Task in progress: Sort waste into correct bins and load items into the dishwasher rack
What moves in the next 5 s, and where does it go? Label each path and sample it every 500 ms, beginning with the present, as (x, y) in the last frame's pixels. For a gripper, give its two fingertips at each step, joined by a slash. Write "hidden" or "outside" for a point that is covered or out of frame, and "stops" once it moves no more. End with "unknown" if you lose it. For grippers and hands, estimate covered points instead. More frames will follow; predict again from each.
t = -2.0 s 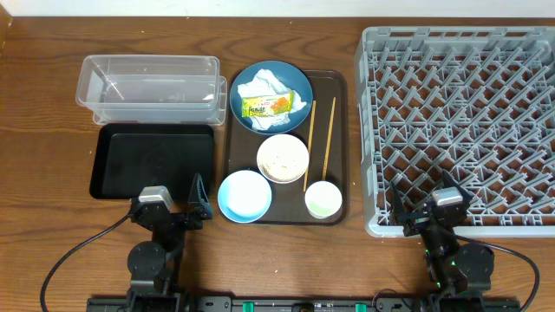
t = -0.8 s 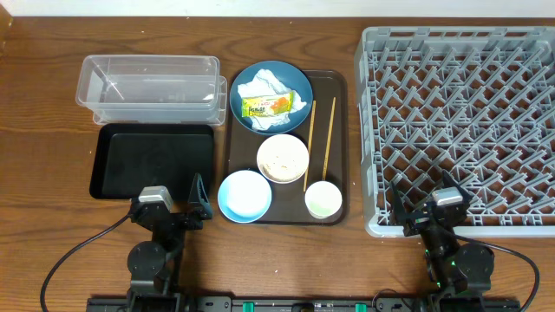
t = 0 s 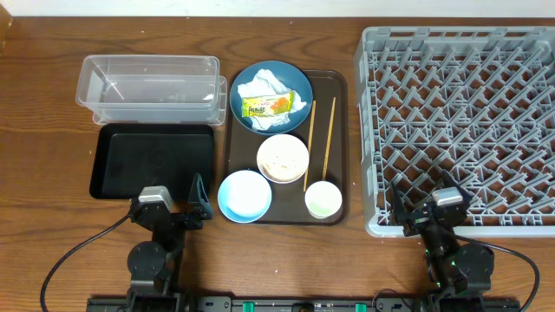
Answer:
yellow snack wrapper: (267, 105) (267, 105) (267, 105) (267, 105) (267, 105) (267, 105) (268, 105) (271, 104) (267, 103) (262, 88) (203, 60)
crumpled white napkin: (270, 100) (270, 100) (270, 100) (270, 100) (270, 100) (270, 100) (270, 100) (272, 100) (271, 102) (263, 90) (205, 64)
robot's left gripper: (155, 180)/(195, 175) (155, 180)/(195, 175) (149, 175)/(190, 170) (157, 126)/(202, 126) (214, 70)/(256, 79) (247, 68)/(281, 81) (254, 86)/(284, 104) (258, 80)/(286, 99) (270, 91)/(276, 94) (263, 74)/(264, 74) (177, 43)/(178, 42)
robot's right gripper: (392, 183)/(439, 173) (390, 183)/(436, 172) (382, 186)/(428, 166) (386, 167)/(433, 147) (384, 142)/(427, 127) (373, 154)/(412, 144) stops

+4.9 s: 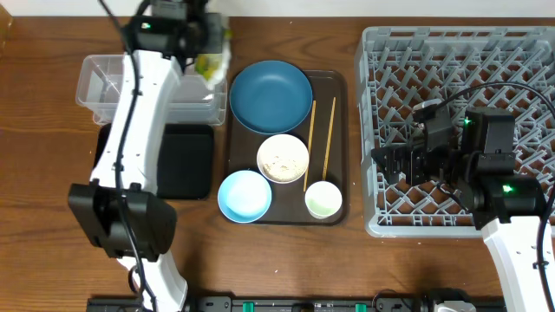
yellow snack wrapper: (211, 55) (172, 80) (183, 86) (190, 89) stops
crumpled white napkin: (214, 57) (169, 89) (163, 95) (160, 98) stops
white cup: (323, 199) (323, 199) (323, 199) (323, 199) (323, 199) (323, 199) (322, 196) (319, 187) (316, 176) (313, 159) (310, 142)
robot's left gripper: (195, 35)/(196, 35) (147, 76)/(152, 71) (140, 74)/(162, 52) (203, 102)/(233, 95) (253, 152)/(281, 156) (280, 184)/(306, 189) (289, 192)/(311, 198) (302, 197)/(302, 197) (299, 171)/(299, 171) (296, 146)/(296, 146) (300, 141)/(301, 141)
robot's right gripper: (373, 152)/(411, 142) (373, 152)/(411, 142) (373, 152)/(411, 142) (373, 152)/(411, 141) (373, 152)/(411, 141) (373, 150)/(411, 140) (373, 150)/(411, 140) (373, 149)/(411, 140) (355, 146)/(385, 140) (324, 146)/(336, 129) (313, 153)/(316, 133)

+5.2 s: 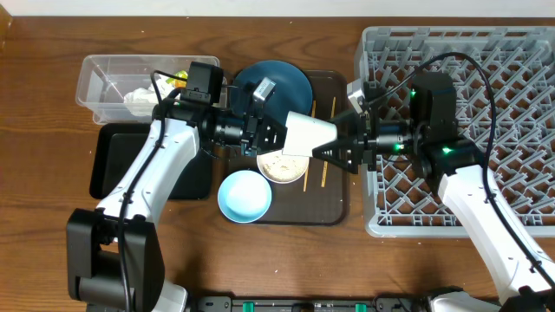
white cup: (309, 135) (320, 128) (361, 127) (409, 137) (401, 165) (397, 176) stops
pale pink bowl: (283, 159) (283, 159) (283, 159) (283, 159) (283, 159) (283, 159) (283, 159) (282, 160) (282, 162) (292, 153) (310, 137)
rice leftovers: (282, 161) (282, 161) (282, 161) (282, 161) (282, 161) (282, 161) (282, 161) (282, 163) (281, 165) (291, 156) (308, 140)
robot's left gripper: (301, 141)/(301, 141) (300, 143)/(302, 138) (287, 143)/(299, 138) (258, 148)/(277, 144) (249, 148)/(269, 145) (249, 149)/(269, 145) (249, 149)/(269, 145) (224, 136)/(249, 135) (201, 133)/(238, 133) stops
robot's right gripper: (313, 150)/(315, 130) (314, 146)/(316, 130) (372, 124)/(384, 126) (414, 143)/(440, 147) (392, 165)/(417, 167) (384, 172)/(418, 173) (383, 144)/(415, 145) (312, 129)/(329, 125) (303, 161)/(304, 160) (310, 161)/(310, 161) (341, 125)/(341, 125)

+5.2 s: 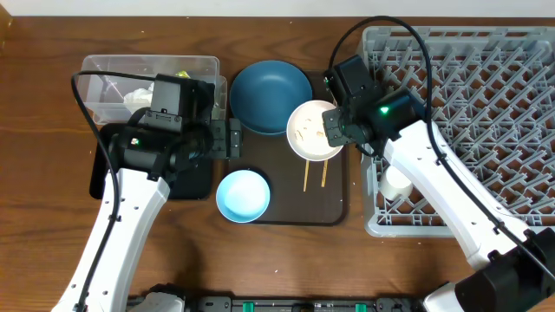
pale pink bowl: (317, 130) (291, 122) (235, 117) (188, 130) (172, 136) (163, 125) (154, 124) (157, 112) (176, 85) (225, 60) (311, 42)
rice leftovers: (315, 133) (290, 125) (235, 121) (188, 139) (175, 165) (178, 171) (176, 174) (176, 172) (181, 168) (185, 165) (185, 165)
robot's left gripper: (198, 133)/(239, 133) (195, 132)/(236, 131) (91, 168)/(127, 138) (85, 182)/(119, 150) stops
robot's right gripper: (343, 124)/(343, 124) (315, 115)/(315, 115) (258, 105)/(258, 105) (204, 124)/(204, 124) (191, 123)/(191, 123) (182, 112)/(182, 112) (174, 113)/(174, 113) (183, 105)/(183, 105) (202, 90)/(202, 90) (233, 45)/(233, 45) (342, 27)/(342, 27)

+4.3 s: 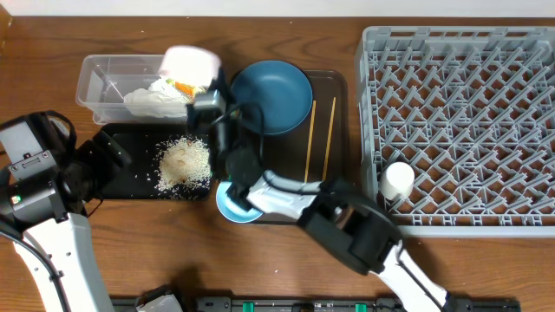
pale pink bowl: (190, 67) (277, 49) (351, 43) (408, 55) (447, 68) (426, 84) (408, 97) stops
light blue bowl: (243, 196) (243, 196) (243, 196) (243, 196) (243, 196) (243, 196) (243, 196) (243, 196) (243, 194) (265, 171) (374, 122)
robot's right gripper: (222, 65)/(222, 65) (267, 38)/(267, 38) (432, 42)/(432, 42) (465, 41)/(465, 41) (460, 60)/(460, 60) (417, 72)/(435, 59) (385, 62)/(415, 45) (278, 133)/(305, 120) (261, 186)/(271, 184) (273, 186)/(273, 186) (420, 113)/(420, 113)

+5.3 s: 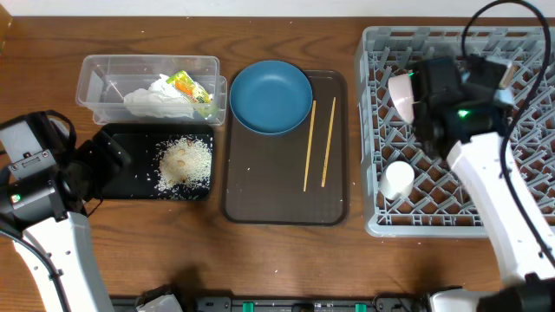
light blue bowl: (491, 92) (506, 88) (493, 67) (485, 66) (476, 74) (466, 87) (456, 99) stops
dark blue plate: (271, 97) (271, 97) (271, 97) (271, 97) (271, 97) (271, 97) (271, 97) (271, 97) (268, 106) (266, 118) (294, 101)
robot's right gripper: (513, 111)/(513, 111) (522, 80)/(522, 80) (516, 49)/(516, 49) (499, 57)/(499, 57) (474, 60)/(483, 53) (432, 58)/(452, 42) (357, 60)/(389, 45) (308, 91)/(330, 94) (303, 112)/(306, 113) (305, 121)/(305, 121) (326, 111)/(326, 111)

